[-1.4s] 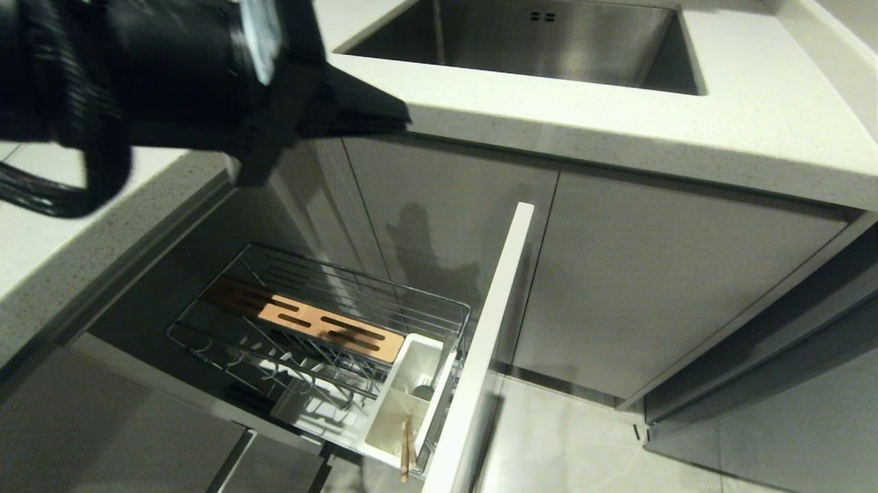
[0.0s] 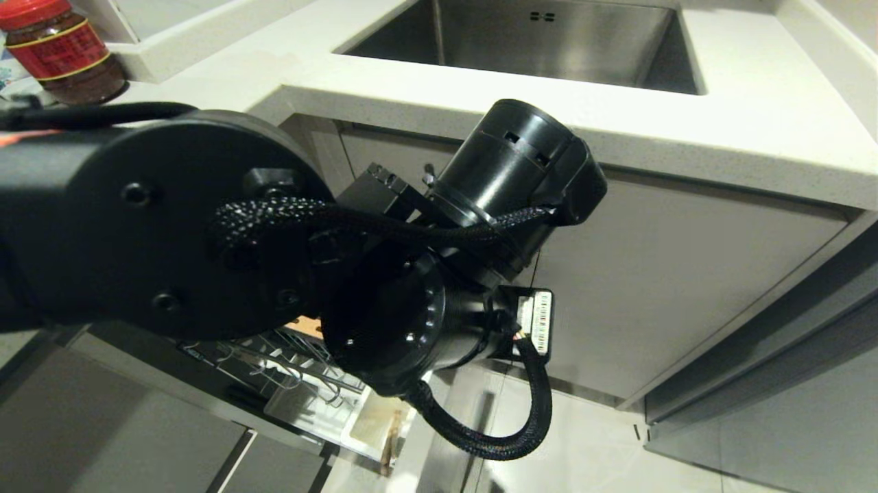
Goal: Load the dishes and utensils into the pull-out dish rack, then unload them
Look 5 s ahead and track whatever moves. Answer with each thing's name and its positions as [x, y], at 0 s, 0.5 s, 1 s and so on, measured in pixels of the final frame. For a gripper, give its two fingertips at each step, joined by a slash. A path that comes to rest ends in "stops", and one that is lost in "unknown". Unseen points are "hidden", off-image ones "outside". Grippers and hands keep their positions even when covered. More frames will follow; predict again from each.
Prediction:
pull-out dish rack drawer with grey front: [362, 360] [326, 350] [285, 335] [258, 321] [238, 308] [230, 304] stops
robot's left gripper: [500, 321]/[502, 321] [429, 292]/[431, 292] [361, 278]/[362, 278] [279, 246]/[280, 246] [235, 228]/[237, 228] [263, 230]/[264, 230] [263, 164]/[264, 164] outside outside outside outside

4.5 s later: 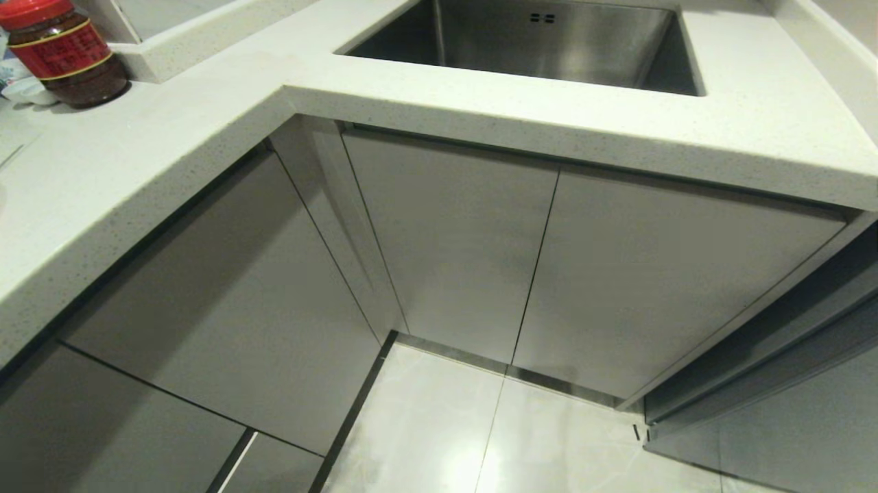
pull-out dish rack drawer with grey front: [230, 304] [230, 304] [230, 304] [240, 308] [255, 314] [282, 329] [300, 346] [314, 366] [323, 379] stops

